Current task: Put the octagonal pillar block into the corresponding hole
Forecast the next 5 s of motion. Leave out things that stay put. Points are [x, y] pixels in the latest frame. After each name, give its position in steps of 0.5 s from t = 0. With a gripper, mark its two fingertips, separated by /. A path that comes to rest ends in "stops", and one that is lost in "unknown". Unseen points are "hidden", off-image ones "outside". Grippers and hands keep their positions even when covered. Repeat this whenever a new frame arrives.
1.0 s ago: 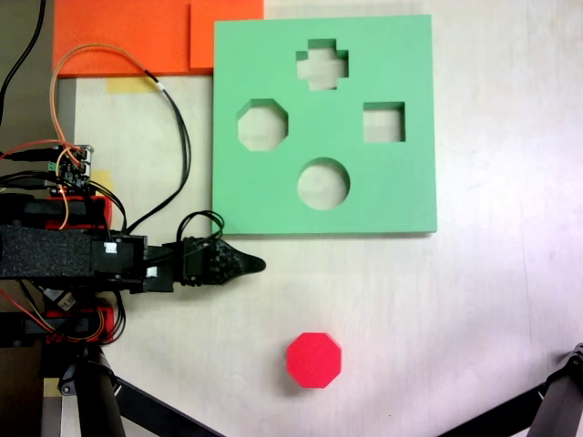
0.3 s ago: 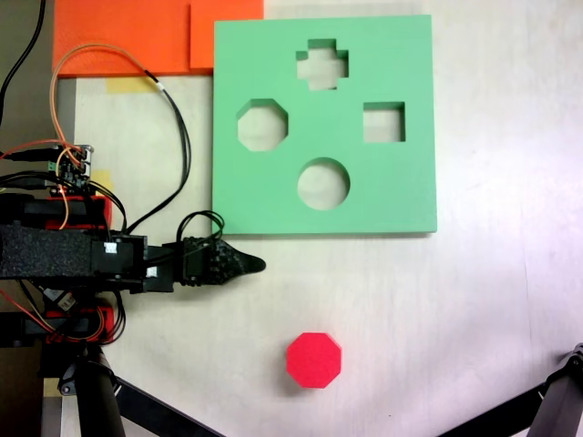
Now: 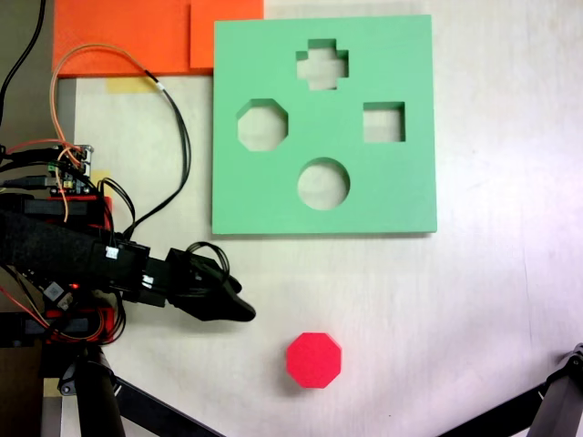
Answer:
red octagonal pillar block: [313, 361] [313, 361] [313, 361] [313, 361] [313, 361] [313, 357] [313, 349] [310, 318] [291, 205] [238, 130] [253, 116]
gripper: [259, 311]/[239, 289] [229, 336]/[223, 296] [233, 347]/[222, 289] [291, 393]/[275, 310] [316, 401]/[300, 321] [316, 399]/[302, 328] [310, 391]/[300, 335] [307, 349]/[296, 295] [291, 222]/[271, 171] [252, 164]/[231, 117] [269, 149]/[246, 104]

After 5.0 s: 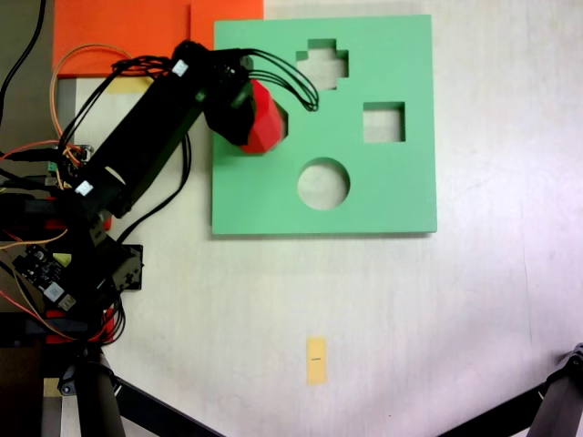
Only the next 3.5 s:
gripper: [269, 149]/[246, 104] [278, 140]/[251, 99] [279, 139]/[251, 98] [275, 142]/[252, 99] [283, 155]/[244, 86] [332, 219]/[286, 186] [285, 276]/[264, 267] [268, 262]/[241, 261]

